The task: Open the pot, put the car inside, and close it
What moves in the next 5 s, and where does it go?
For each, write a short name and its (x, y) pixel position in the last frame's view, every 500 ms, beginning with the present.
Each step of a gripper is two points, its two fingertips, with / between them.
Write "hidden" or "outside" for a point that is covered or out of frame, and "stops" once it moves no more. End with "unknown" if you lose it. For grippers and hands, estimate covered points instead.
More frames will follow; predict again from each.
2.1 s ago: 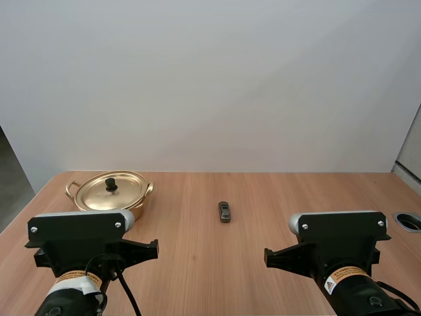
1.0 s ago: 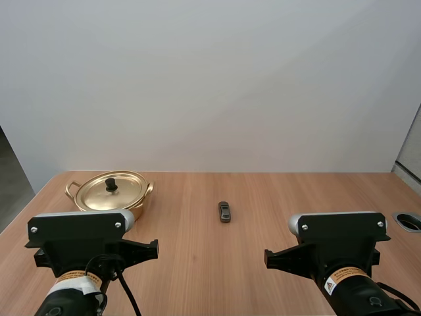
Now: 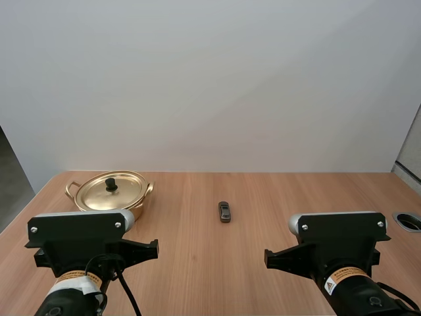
robot's left gripper: (118, 225)/(118, 225) (119, 220)/(119, 220) (118, 220)/(118, 220) (118, 219)/(118, 219) (98, 157)/(98, 157) (65, 186)/(65, 186) (61, 177)/(97, 183) (79, 161)/(118, 173) (104, 171)/(138, 179) (93, 166)/(126, 169) (106, 175)/(136, 177)
robot's right gripper: (304, 234)/(304, 234) (307, 234)/(307, 234) (308, 209)/(308, 209) (312, 215)/(312, 215) (330, 181)/(330, 181) (313, 170)/(313, 170) (246, 202)/(264, 193) (221, 196)/(253, 182) (230, 221)/(261, 205) (249, 229)/(281, 218) (252, 228)/(284, 218)

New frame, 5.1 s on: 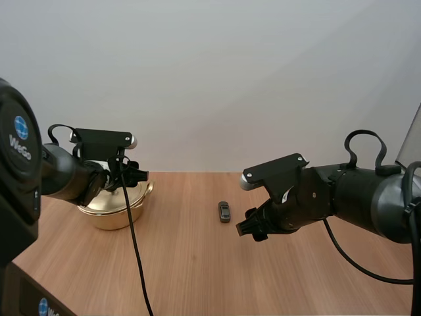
gold pot lid with black knob: (111, 191) (111, 191) (114, 190) (108, 173) (82, 133) (57, 121) (50, 130) (51, 135) (51, 135) (51, 135) (43, 132)
small dark toy car: (224, 211) (224, 211) (224, 211) (224, 211) (224, 211) (224, 211) (224, 211) (224, 211) (224, 211) (229, 211) (230, 201)
robot's left gripper: (108, 171)/(138, 173) (107, 182)/(137, 184) (112, 184)/(130, 185) (116, 166)/(128, 167) (78, 108)/(94, 109) (24, 90)/(47, 93) (24, 114)/(46, 116) (25, 116)/(47, 119) (26, 116)/(48, 119) (26, 116)/(48, 119) (23, 113)/(45, 116)
robot's right gripper: (252, 228)/(284, 218) (252, 228)/(284, 218) (252, 229)/(284, 218) (253, 229)/(284, 219) (249, 230)/(279, 216) (239, 202)/(267, 188) (212, 213)/(238, 200) (213, 220)/(237, 206) (210, 221)/(233, 207) (226, 226)/(248, 215) (235, 219)/(246, 213)

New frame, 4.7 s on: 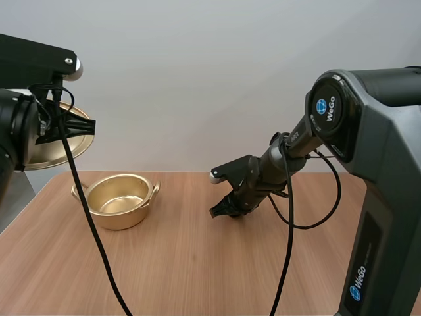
gold pot lid with black knob: (51, 134) (38, 130) (7, 149) (0, 159) (0, 167) (0, 166) (0, 165) (16, 164) (42, 162) (68, 160) (87, 178)
small dark toy car: (232, 210) (228, 194) (184, 192) (167, 159) (127, 171) (119, 186) hidden hidden hidden (122, 213) (122, 213)
robot's left gripper: (26, 116)/(48, 119) (17, 108)/(41, 111) outside outside outside outside outside outside outside (48, 143)/(67, 146) (76, 152)/(91, 154)
robot's right gripper: (235, 224)/(246, 219) (232, 204)/(242, 197) (191, 201)/(200, 192) (170, 169)/(180, 160) (133, 178)/(142, 169) (122, 188)/(132, 180) (118, 197)/(128, 188) (113, 199)/(134, 182) (136, 154)/(158, 140) (218, 108)/(245, 104) (257, 102)/(287, 101)

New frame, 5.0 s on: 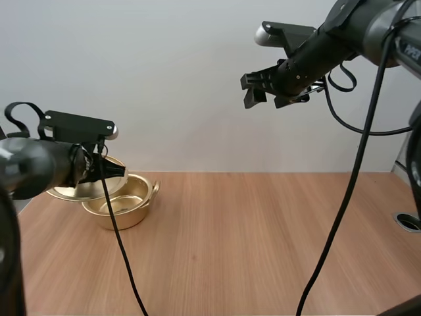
gold pot lid with black knob: (87, 178) (123, 182) (124, 184) (126, 188) (116, 187) (111, 190) (113, 195) stops
robot's left gripper: (76, 152)/(91, 154) (121, 170)/(133, 173) (123, 172)/(135, 175) (125, 180)/(137, 183) (116, 175)/(128, 177) (111, 180)/(123, 182) (112, 183)/(124, 185) (113, 186)/(125, 188) (111, 184)/(128, 187) (106, 168)/(136, 175) (105, 170)/(135, 177)
robot's right gripper: (257, 102)/(287, 101) (249, 98)/(281, 100) (249, 100)/(281, 103) (249, 95)/(282, 98) (249, 95)/(282, 98) (249, 93)/(282, 96) stops

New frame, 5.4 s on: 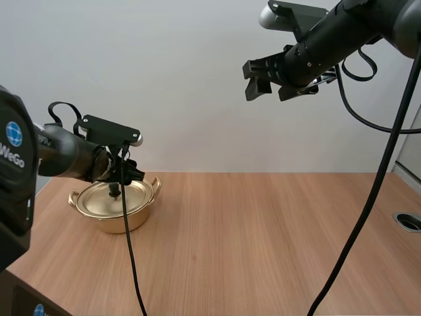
robot's left gripper: (104, 166)/(133, 175) (83, 114)/(115, 124) (101, 118)/(101, 118) (115, 120)/(115, 120) (126, 160)/(126, 160) (130, 160)/(130, 160) (122, 183)/(122, 183) (122, 208)/(123, 208) (122, 226)/(122, 226) stops
robot's right gripper: (250, 93)/(283, 94) (255, 97)/(288, 96) (284, 83)/(284, 83) (302, 102)/(302, 102) (304, 157)/(304, 157) (306, 195)/(306, 195) (298, 215)/(298, 215) (295, 218)/(295, 218) (292, 235)/(292, 235) (292, 235)/(292, 235) (298, 235)/(298, 235)

